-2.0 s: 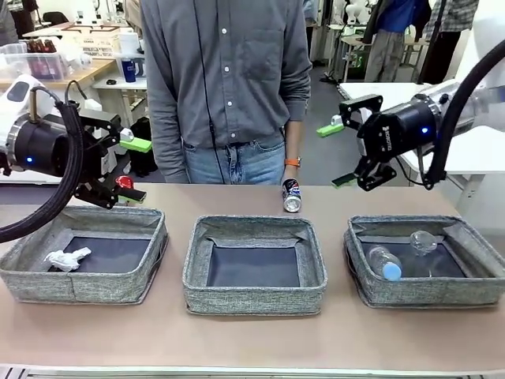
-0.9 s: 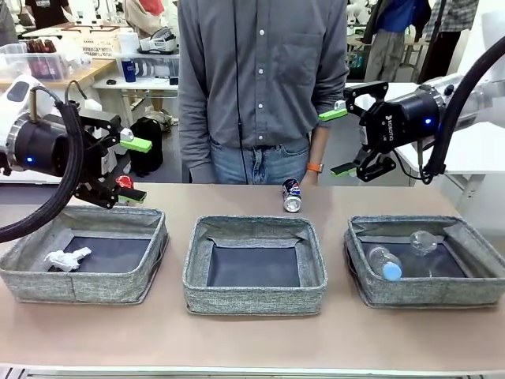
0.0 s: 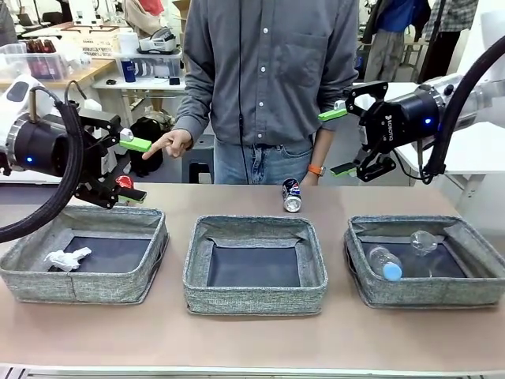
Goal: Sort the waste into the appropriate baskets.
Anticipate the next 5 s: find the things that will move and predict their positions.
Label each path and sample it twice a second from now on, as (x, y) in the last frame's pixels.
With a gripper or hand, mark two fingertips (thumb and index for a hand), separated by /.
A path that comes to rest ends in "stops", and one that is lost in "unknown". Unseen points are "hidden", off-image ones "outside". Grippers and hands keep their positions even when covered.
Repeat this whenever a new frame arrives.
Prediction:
hand on the left: (168, 153)/(143, 158) (166, 156)/(141, 166) (166, 156)/(142, 164) (166, 155)/(143, 164) (166, 156)/(142, 166) stops
robot's left gripper: (149, 149)/(145, 195) (149, 149)/(145, 195) (148, 162)/(136, 200) (117, 192)/(84, 199) (108, 186)/(72, 186) (108, 182)/(74, 183) (126, 185)/(96, 186) (133, 199)/(106, 199) (133, 203)/(110, 203) (129, 202)/(112, 202) (127, 204)/(119, 204)

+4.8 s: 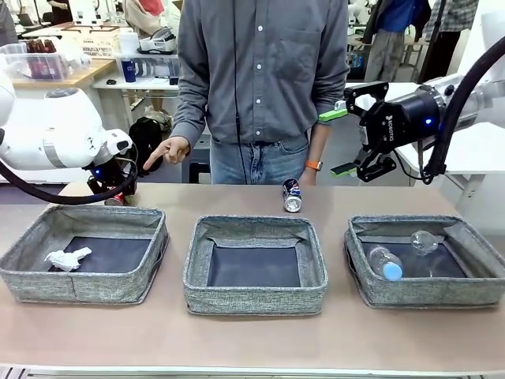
crushed red soda can: (117, 193) (115, 193) (89, 157) (59, 149) (63, 150) (116, 125) (209, 80) (248, 63) stops
hand on the left: (166, 159)/(144, 168) (168, 159)/(147, 168) (193, 163)/(193, 173) (188, 186)/(182, 195) (184, 192)/(178, 201) (182, 193)/(177, 201) outside outside outside outside outside
hand on the right: (298, 193)/(303, 203) (297, 193)/(302, 202) (292, 192)/(297, 201) (282, 191)/(287, 201) (279, 190)/(285, 201) (279, 190)/(284, 200) (282, 191)/(287, 201) (288, 192)/(293, 202) (295, 190)/(299, 199) (293, 169)/(296, 177) (292, 148)/(293, 155)
robot's left gripper: (125, 203)/(121, 203) (124, 205)/(118, 205) (102, 168)/(92, 170) (63, 162)/(51, 163) (76, 167)/(65, 168) (155, 140)/(142, 143) (255, 85)/(240, 91) (273, 80)/(257, 86) stops
robot's right gripper: (332, 172)/(321, 121) (332, 172)/(321, 121) (332, 171)/(321, 120) (332, 171)/(321, 121) (332, 172)/(321, 121) (394, 170)/(380, 122) (427, 169)/(419, 119) (419, 169)/(409, 120) stops

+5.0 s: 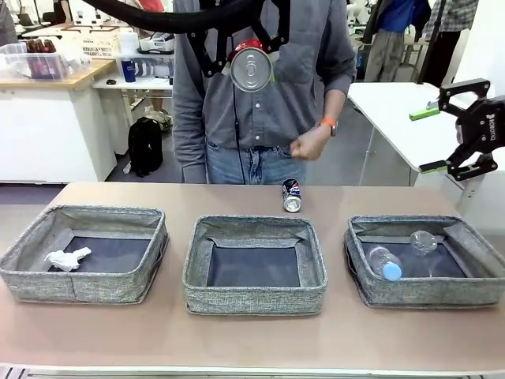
crushed red soda can: (251, 65) (251, 65) (251, 65) (254, 106) (258, 148) (259, 187) (256, 221) (258, 250) (252, 264) (254, 264) (257, 265)
hand on the right: (292, 148)/(293, 155) (270, 161)/(270, 172) (260, 174)/(274, 196) (261, 174)/(273, 196) (261, 174)/(273, 196) (261, 174)/(273, 196) (262, 174)/(273, 196) (262, 174)/(273, 197) (263, 174)/(273, 196) (257, 165)/(264, 181) (265, 181)/(271, 189)
robot's left gripper: (274, 81)/(258, 87) (274, 81)/(258, 87) (274, 81)/(258, 87) (274, 81)/(258, 87) (277, 129)/(263, 133) (277, 214)/(264, 215) (268, 245)/(256, 246) (275, 236)/(250, 238) (282, 231)/(241, 235) (277, 219)/(235, 223) (212, 165)/(176, 188)

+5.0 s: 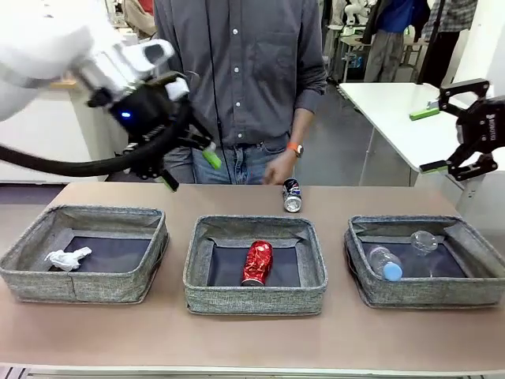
hand on the right: (265, 181)/(271, 189) (281, 190)/(286, 201) (280, 190)/(285, 201) (287, 192)/(292, 202) (296, 193)/(301, 202) (306, 184)/(313, 190) (298, 141)/(302, 154) (283, 132)/(296, 154) (280, 135)/(294, 161) stops
robot's left gripper: (212, 165)/(176, 188) (146, 162)/(145, 203) (111, 148)/(133, 194) (112, 140)/(131, 185) stops
robot's right gripper: (420, 168)/(410, 119) (420, 168)/(410, 119) (420, 168)/(410, 119) (420, 168)/(410, 119) (420, 168)/(410, 119) (420, 168)/(410, 119) (420, 168)/(410, 119) (420, 168)/(410, 119) (420, 168)/(410, 119) (378, 171)/(352, 137) (340, 175)/(305, 163)

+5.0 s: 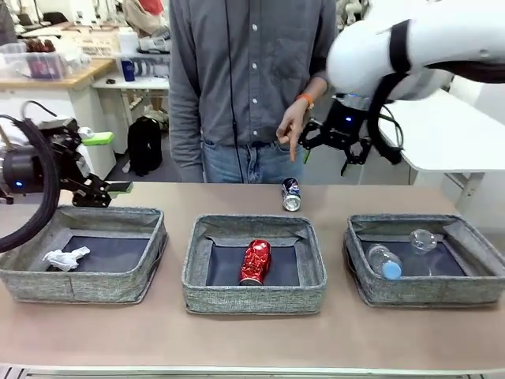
dark Pepsi can: (292, 195) (292, 195) (292, 195) (292, 195) (292, 195) (292, 195) (293, 196) (294, 196) (307, 189) (349, 175) (353, 181)
hand on the right: (279, 136)/(293, 160) (278, 137)/(292, 161) (279, 137)/(292, 161) (279, 137)/(292, 161) (279, 137)/(292, 161) (279, 137)/(292, 161) (279, 137)/(292, 161) (279, 137)/(292, 161) (278, 139)/(289, 162) (282, 174)/(281, 185) (280, 186)/(284, 196)
robot's right gripper: (340, 175)/(305, 163) (322, 185)/(289, 177) (316, 185)/(284, 178) (310, 185)/(281, 182) (307, 193)/(279, 192) (300, 198)/(285, 197) (297, 200)/(289, 200) (298, 200)/(288, 200) (304, 198)/(293, 198) (357, 180)/(341, 181) (365, 186)/(348, 186)

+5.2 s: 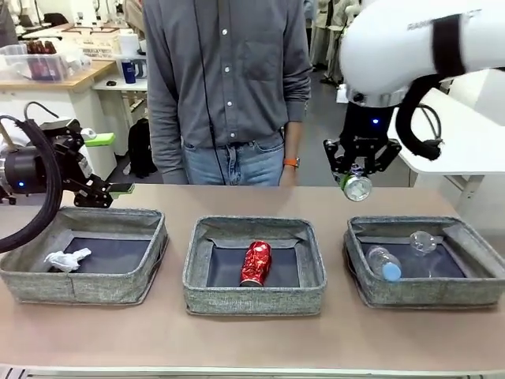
dark Pepsi can: (354, 183) (313, 128) (268, 77) (243, 66) (243, 66) (243, 66) (243, 66) (243, 66) (243, 66) (241, 75) (232, 114)
hand on the right: (279, 190)/(285, 201) (281, 191)/(286, 201) (286, 192)/(291, 202) (292, 194)/(298, 204) (293, 194)/(299, 204) (287, 184)/(292, 192) (275, 170)/(280, 181) (252, 161)/(265, 186) (252, 163)/(265, 192) stops
robot's right gripper: (360, 185)/(343, 185) (316, 125)/(298, 124) (279, 83)/(259, 81) (255, 79)/(234, 77) (256, 78)/(236, 76) (256, 78)/(236, 76) (256, 78)/(236, 76) (256, 78)/(236, 76) (256, 78)/(236, 76) (251, 80)/(232, 78) (241, 146)/(223, 146)

